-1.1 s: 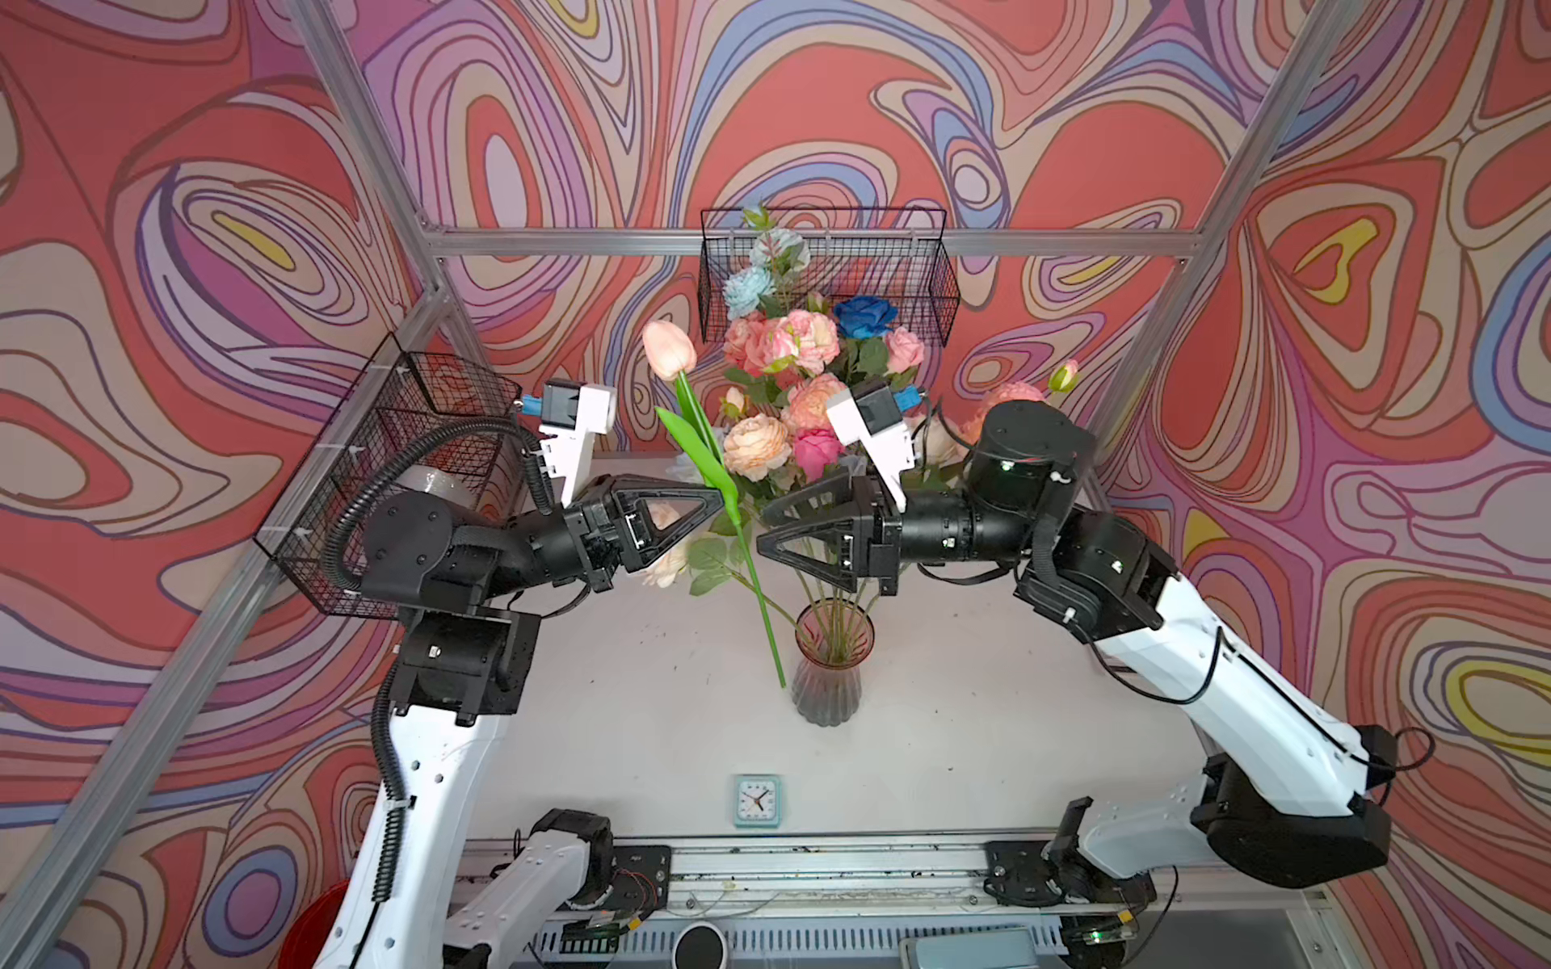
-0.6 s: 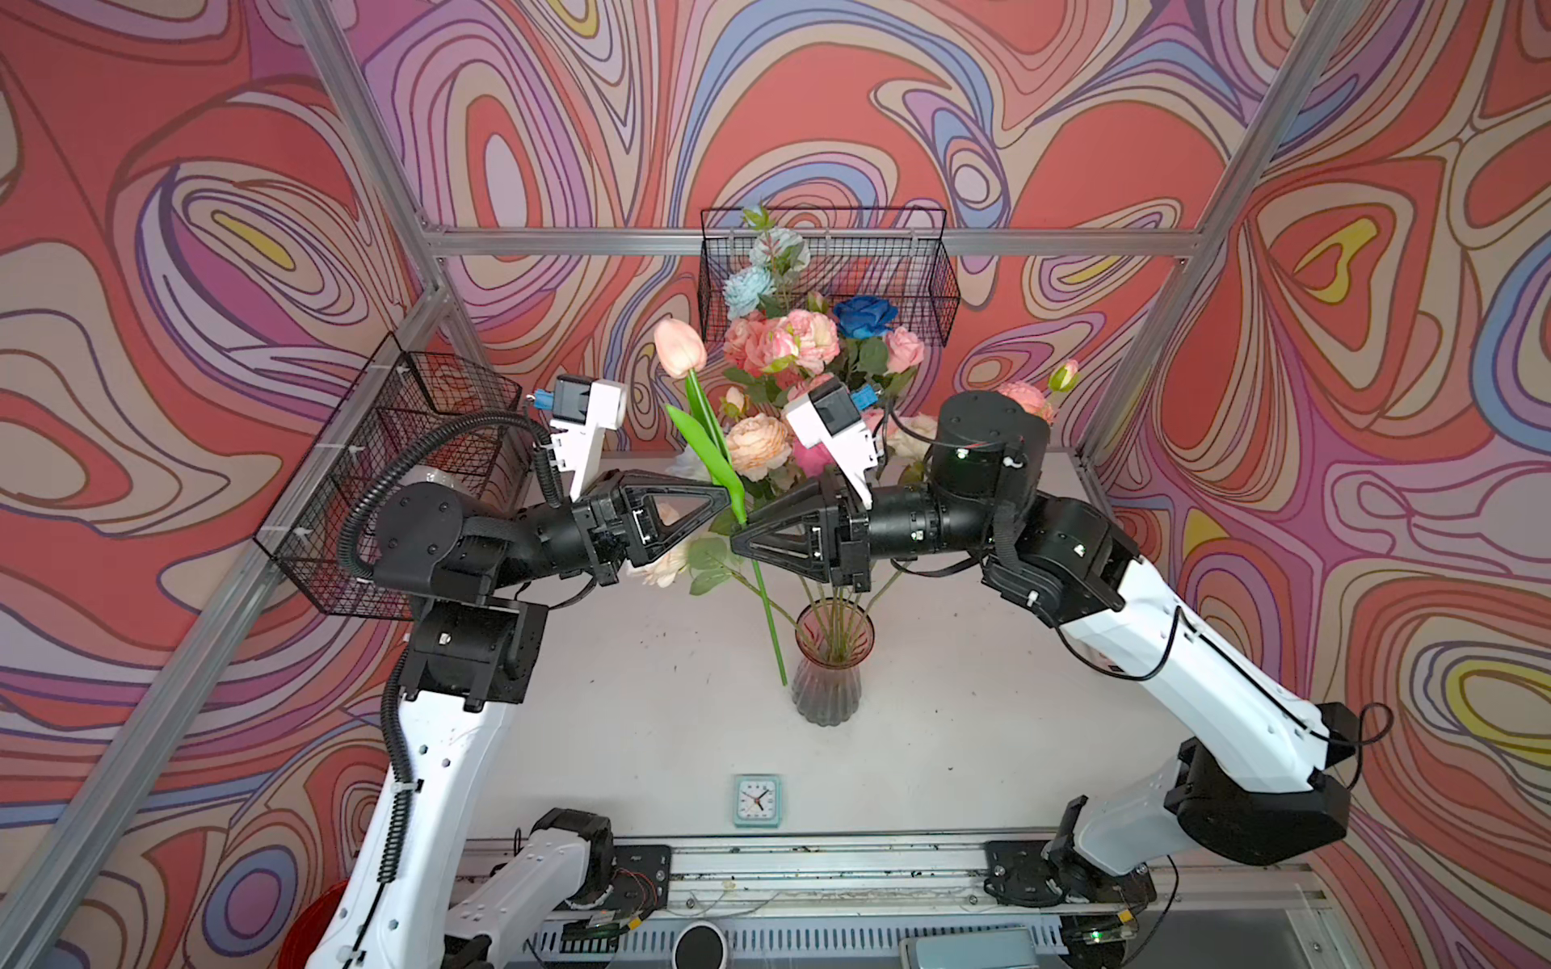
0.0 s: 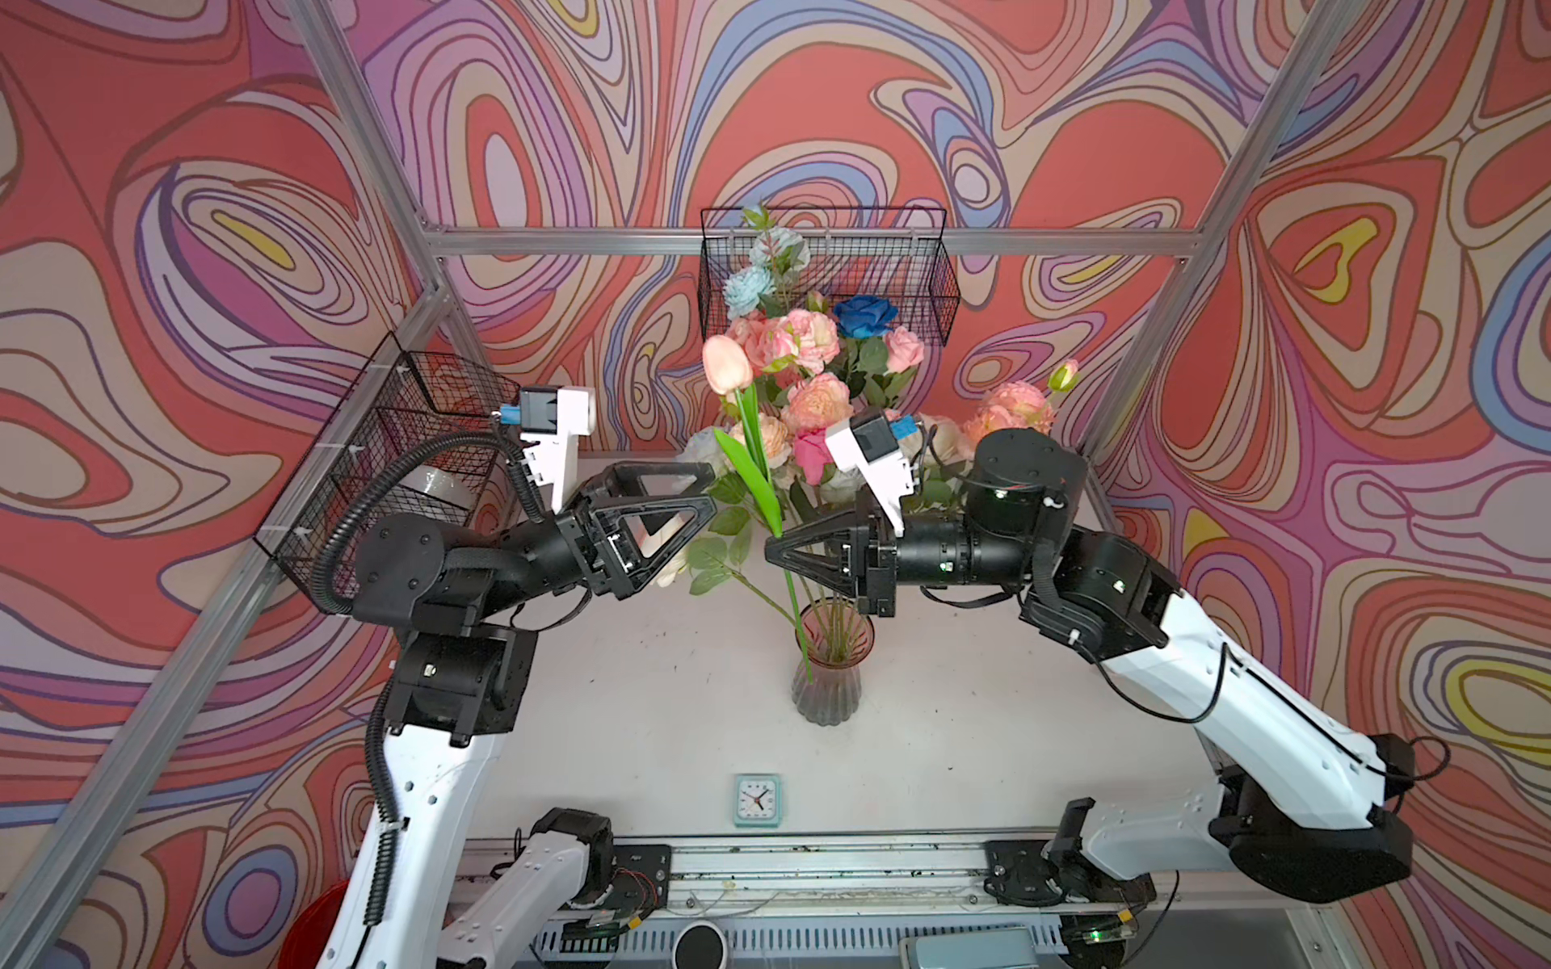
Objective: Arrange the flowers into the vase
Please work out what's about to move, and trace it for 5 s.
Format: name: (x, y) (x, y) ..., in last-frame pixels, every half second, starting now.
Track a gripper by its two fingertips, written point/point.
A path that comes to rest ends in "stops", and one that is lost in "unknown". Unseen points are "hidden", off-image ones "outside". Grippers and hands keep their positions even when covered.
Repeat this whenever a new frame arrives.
pale pink tulip with green stem: (761, 492) (826, 501) (835, 533) (837, 565) (831, 615) stops
robot's left gripper: (711, 474)/(712, 506) (610, 534)/(650, 552) (611, 566)/(655, 567) (617, 568)/(661, 567) (604, 581)/(650, 573) (558, 632)/(609, 607) (566, 658)/(618, 615) (518, 628)/(569, 579) (543, 619)/(601, 594) (571, 590)/(630, 578) (580, 595)/(640, 586)
robot's right gripper: (769, 550)/(769, 550) (826, 548)/(826, 547) (839, 548)/(839, 548) (821, 590)/(843, 570) (868, 622)/(890, 601) (921, 649)/(964, 637) (951, 586)/(1004, 598) (982, 541)/(1029, 564) (993, 537)/(1042, 562) (997, 542)/(1046, 573) (1012, 539)/(1064, 571)

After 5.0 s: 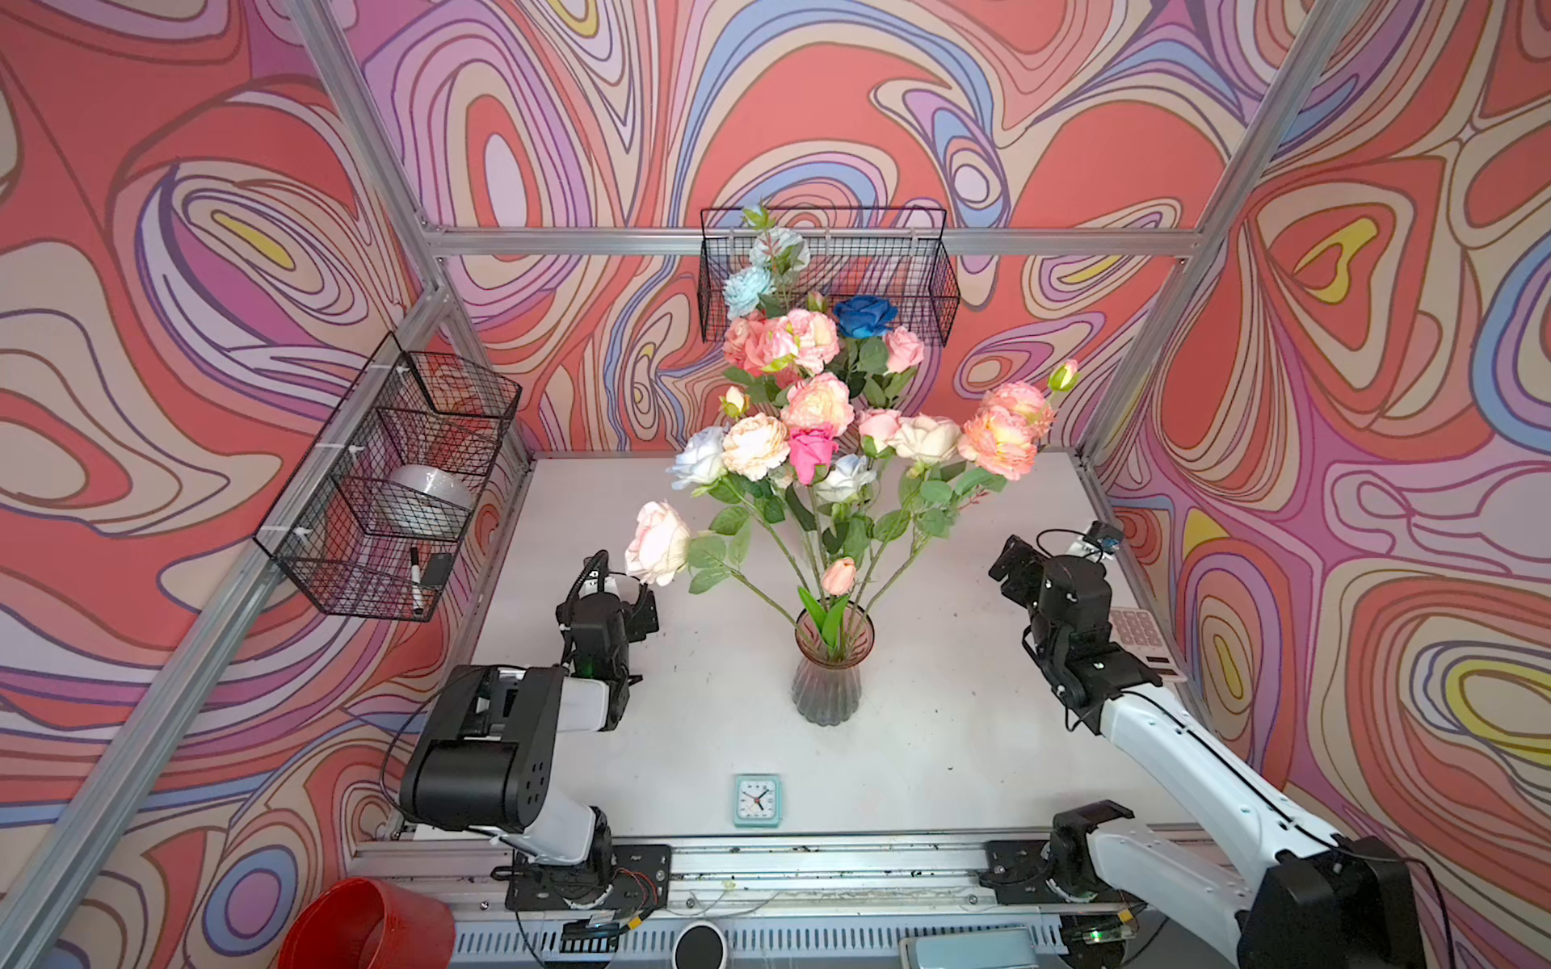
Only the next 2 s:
robot's right gripper: (1011, 539)/(1065, 569) (1008, 548)/(1069, 558) (975, 570)/(1029, 573) stops

